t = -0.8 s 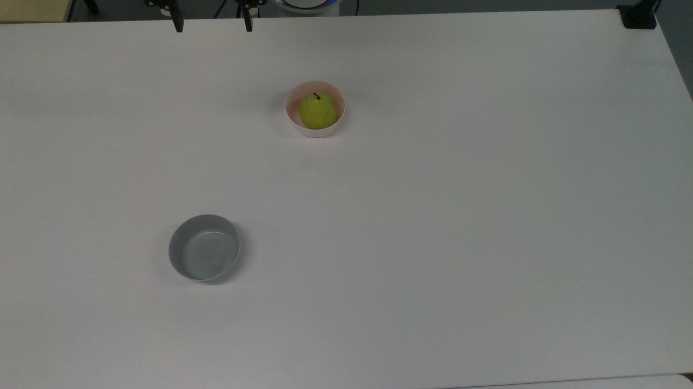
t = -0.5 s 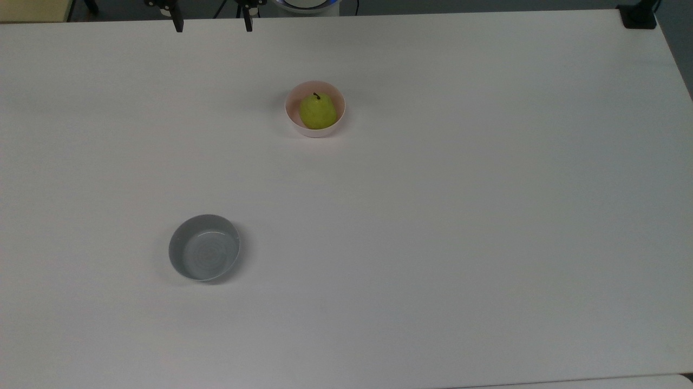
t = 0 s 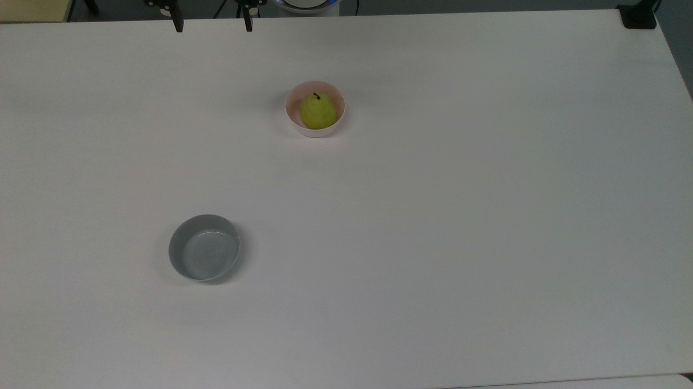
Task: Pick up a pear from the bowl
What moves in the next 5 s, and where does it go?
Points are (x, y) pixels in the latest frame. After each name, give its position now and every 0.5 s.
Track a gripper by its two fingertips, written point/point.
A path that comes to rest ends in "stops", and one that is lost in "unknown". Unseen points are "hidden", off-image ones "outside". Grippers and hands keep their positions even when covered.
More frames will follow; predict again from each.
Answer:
green pear: (317, 111) (317, 111) (317, 111) (317, 111) (317, 111) (317, 111) (316, 112) (318, 105) (299, 63) (269, 20) (213, 26)
gripper: (183, 28)/(246, 27) (185, 25)/(247, 17) (194, 28)/(249, 7) (227, 46)/(274, 23) (272, 81)/(317, 62) (294, 106)/(334, 89) (303, 109)/(324, 100) (304, 101)/(326, 92) (285, 55)/(310, 46) (247, 5)/outside (190, 10)/(222, 4)

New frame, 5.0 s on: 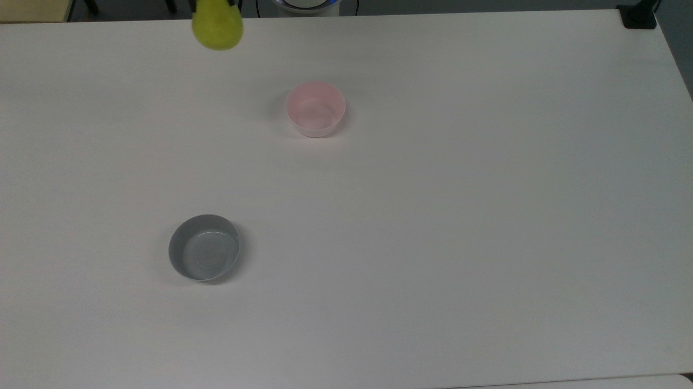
green pear: (218, 21) (162, 85) (142, 138) (127, 148) (124, 161) stops
gripper: (197, 7)/(229, 2) (136, 75)/(168, 72) (124, 131)/(153, 129) (106, 136)/(132, 135) (107, 154)/(132, 153) (95, 152)/(136, 150) (76, 101)/(132, 101) (112, 22)/(173, 30) outside/(228, 2) (180, 14)/(243, 14) (184, 14)/(246, 15)

